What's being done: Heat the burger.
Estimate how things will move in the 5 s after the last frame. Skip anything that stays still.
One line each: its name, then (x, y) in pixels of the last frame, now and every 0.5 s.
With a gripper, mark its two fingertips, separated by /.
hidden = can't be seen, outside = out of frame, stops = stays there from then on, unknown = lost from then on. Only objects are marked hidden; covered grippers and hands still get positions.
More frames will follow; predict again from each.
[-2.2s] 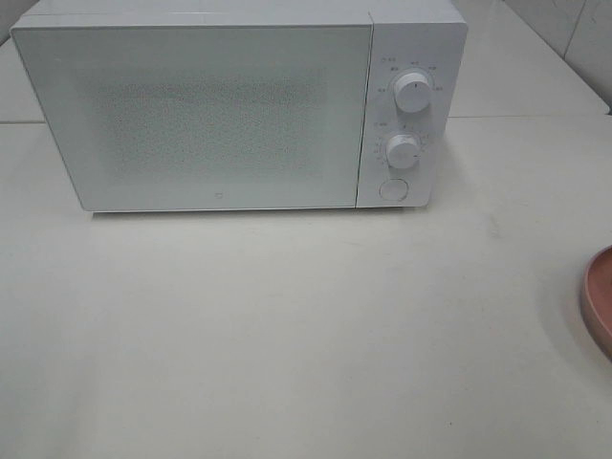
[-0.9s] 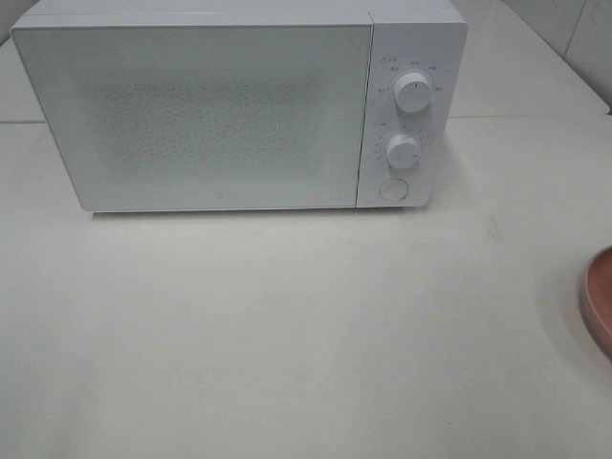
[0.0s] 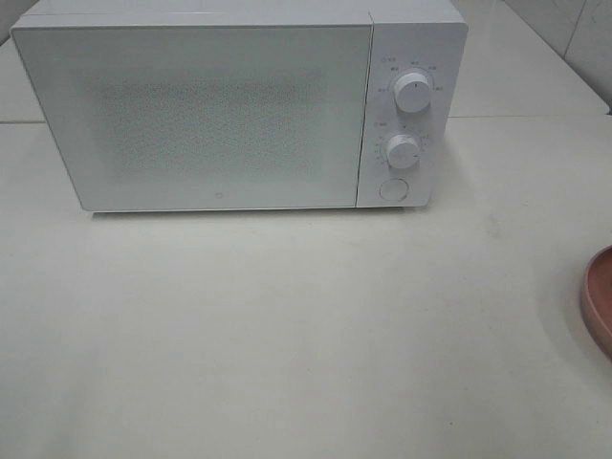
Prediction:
black robot gripper: outside outside (574, 113)/(590, 114) (537, 132)/(561, 134) (482, 163)/(508, 168) (440, 178)/(463, 185) (428, 177)/(450, 183) (438, 193)/(447, 212) (431, 217)/(434, 237) (417, 210)/(420, 228) (402, 195)/(404, 211)

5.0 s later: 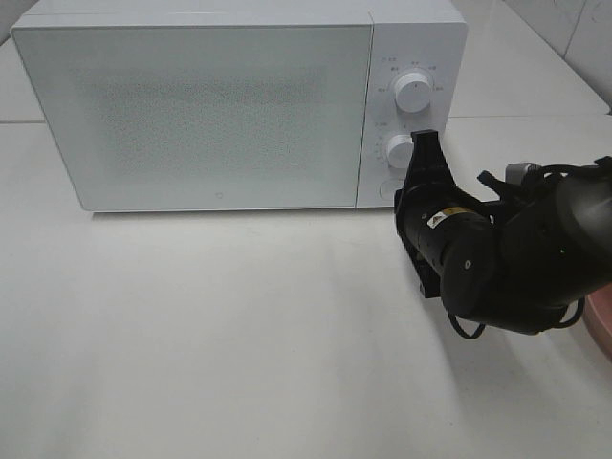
white microwave door: (205, 117) (205, 117) (205, 117) (205, 117) (201, 130) (189, 149) (138, 192) (88, 234) stops
black robot gripper: (402, 195)/(404, 211) (393, 188)/(395, 201) (391, 188)/(393, 199) (390, 186)/(392, 196) (390, 186)/(392, 196) (390, 185)/(392, 196) (390, 185)/(392, 196) (390, 185)/(392, 195) (379, 182)/(384, 193) (358, 219)/(373, 225) (337, 256)/(361, 257)

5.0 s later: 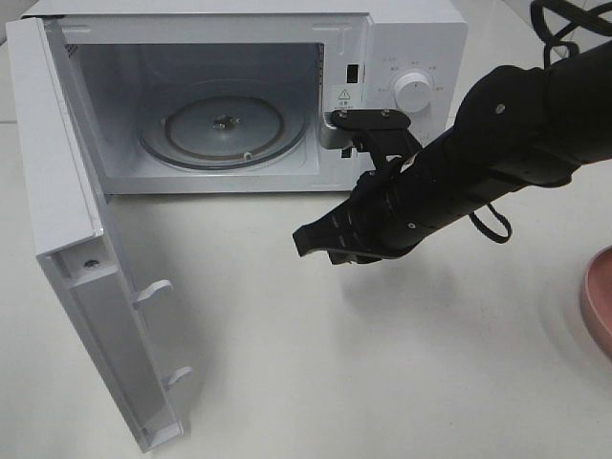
black robot gripper: (337, 256)/(361, 257) (408, 290)/(439, 279) (506, 278)/(549, 263) (554, 343)/(610, 321) (572, 346)/(610, 324) (553, 359)/(610, 333) (572, 358)/(609, 339) (591, 355)/(607, 343) (595, 350)/(606, 341) (596, 341)/(608, 332) (600, 328)/(610, 317)

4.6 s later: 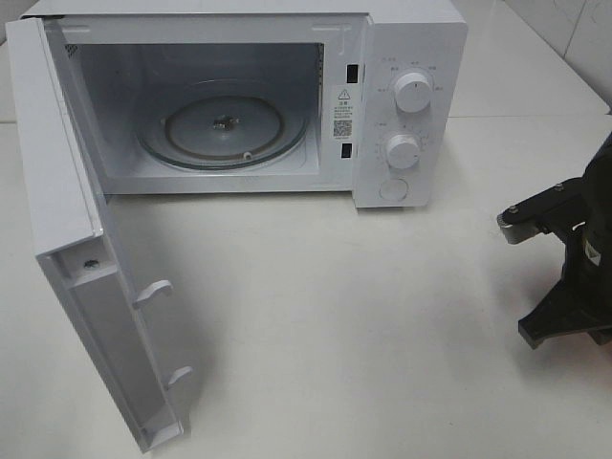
pink plate: hidden hidden (597, 263) (579, 266) (541, 282) (494, 282) (447, 279) (412, 275) (388, 255) (377, 258) (358, 256)
burger: hidden hidden (609, 208) (585, 224) (531, 248) (463, 251) (399, 248) (368, 242) (344, 226) (333, 232) (319, 227)
black robot gripper: (597, 339)/(608, 330) (600, 325)/(610, 314) (593, 323)/(600, 308) (581, 330)/(587, 308) (572, 306)/(577, 278) (525, 295)/(529, 267) (476, 288)/(478, 261) (450, 276)/(453, 249) (424, 244)/(427, 219) (416, 237)/(419, 213) (410, 225)/(413, 201)

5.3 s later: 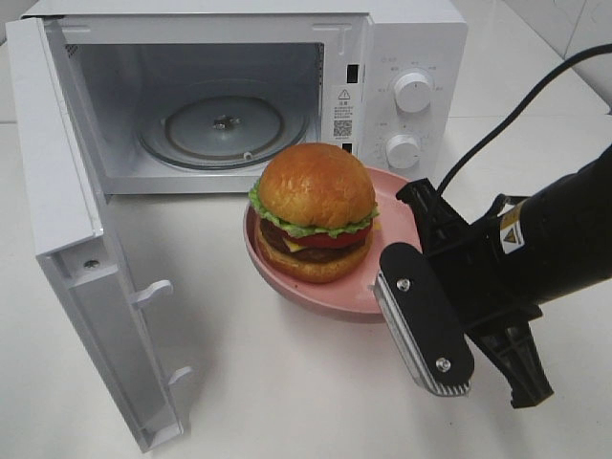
pink plate: (348, 242) (330, 203) (309, 193) (288, 181) (266, 168) (246, 158) (234, 149) (231, 140) (224, 130) (231, 117) (233, 115)
burger: (314, 212) (298, 175) (273, 168) (250, 158) (230, 146) (211, 136) (201, 126) (199, 120) (192, 106) (202, 93) (203, 91)
black robot gripper: (407, 208)/(410, 186) (397, 168)/(400, 146) (361, 158)/(364, 137) (329, 145)/(332, 126) (303, 133)/(305, 114) (277, 124)/(279, 106) (261, 116)/(263, 99) (253, 111)/(255, 94) (243, 103)/(245, 86) (246, 93)/(248, 77) (247, 93)/(249, 77)

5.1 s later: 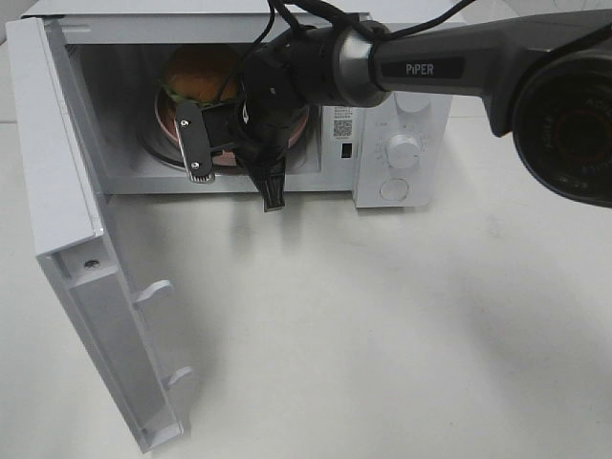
black robot gripper: (247, 94)/(249, 77) (243, 97)/(245, 79) (241, 129)/(243, 65) (247, 183)/(247, 61) (269, 199)/(271, 64) (301, 211)/(332, 59) (343, 216)/(403, 45) (419, 233)/(491, 38) (516, 251)/(600, 38) (593, 300)/(610, 105) outside

